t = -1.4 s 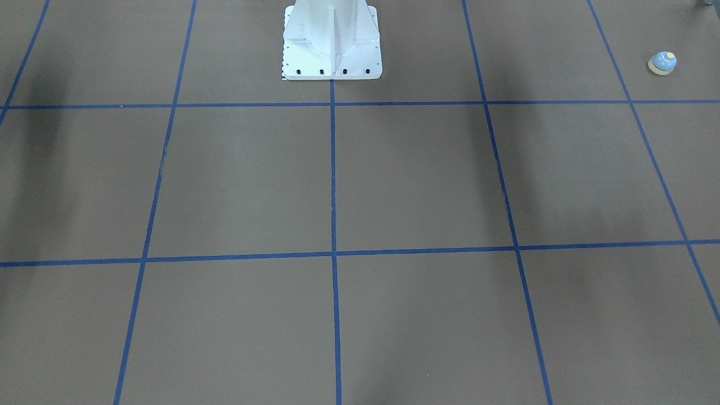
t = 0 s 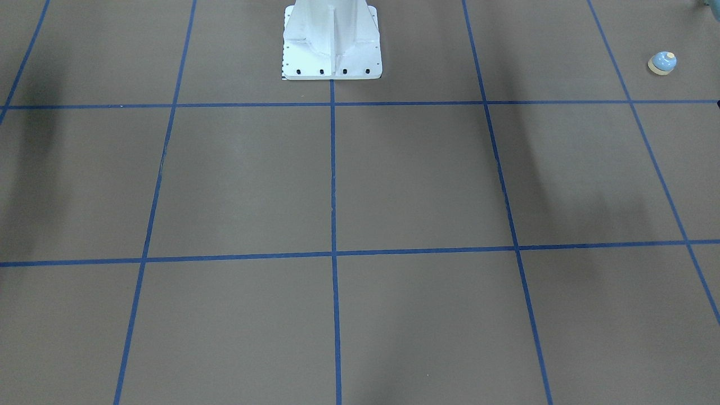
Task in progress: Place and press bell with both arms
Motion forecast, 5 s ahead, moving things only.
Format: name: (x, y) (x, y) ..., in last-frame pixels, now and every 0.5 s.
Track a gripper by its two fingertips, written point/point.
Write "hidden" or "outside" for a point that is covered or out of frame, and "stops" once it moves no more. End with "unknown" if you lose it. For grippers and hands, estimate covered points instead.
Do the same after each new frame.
robot's left gripper: outside outside/(711, 108) (710, 92)/(675, 91) (704, 62)/(672, 58) (701, 50)/(670, 45) (701, 52)/(670, 50) (699, 66)/(669, 64) (693, 67)/(663, 65) (684, 67)/(655, 63) stops

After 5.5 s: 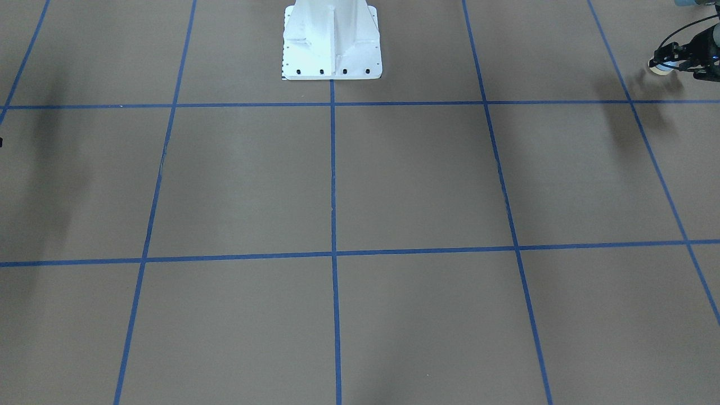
small blue bell: (661, 63) (661, 63) (659, 62) (654, 61) (637, 68) (607, 85) (565, 107) (495, 139) (456, 158) hidden hidden
robot's left gripper: (679, 68)/(651, 64) (678, 67)/(651, 63) (673, 67)/(651, 64) (666, 66)/(646, 62) (650, 63)/(632, 58) (621, 75)/(603, 69) (574, 116)/(556, 110) (512, 149)/(491, 146) (430, 163)/(403, 162) (352, 181)/(324, 184) (345, 186)/(317, 189)
robot's right gripper: outside outside outside outside outside outside (0, 141)/outside (0, 149)/outside outside stops

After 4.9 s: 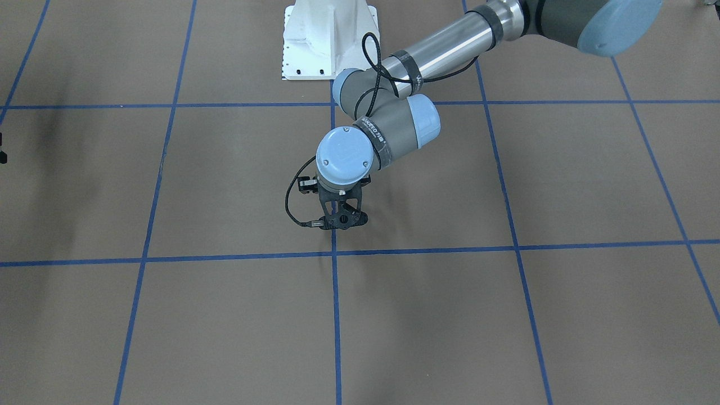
robot's left gripper: (344, 185)/(316, 188) (346, 186)/(319, 190) (345, 188)/(317, 191) (349, 190)/(313, 193) (384, 191)/(344, 194) (461, 192)/(423, 190) (500, 191)/(462, 189) stops
robot's right gripper: (1, 157)/outside (3, 156)/outside (7, 156)/outside (18, 160)/outside (110, 184)/(64, 192) (267, 174)/(230, 176) (323, 174)/(316, 174) (328, 174)/(328, 174) (327, 179)/(327, 179) (328, 187)/(328, 187) (319, 186)/(319, 186)

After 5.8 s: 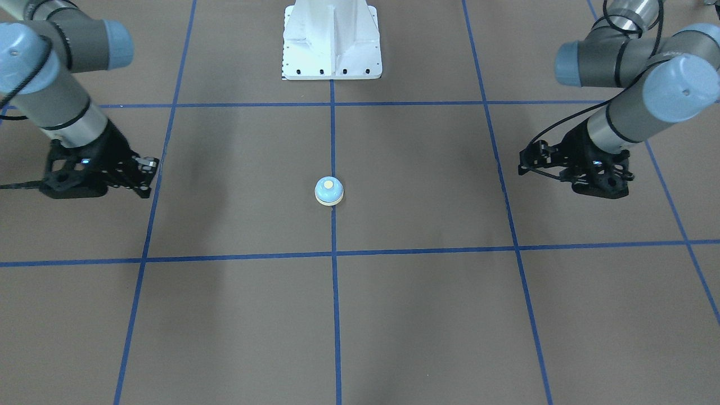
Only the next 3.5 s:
robot's left gripper: (556, 178)/(518, 172) (649, 160)/(609, 150) (714, 146)/(674, 136) outside/(687, 134) (713, 144)/(694, 140) (705, 143)/(700, 142) outside/(689, 135) outside/(688, 133)
robot's right gripper: (145, 194)/(145, 194) (13, 191)/(6, 192) outside outside outside stops

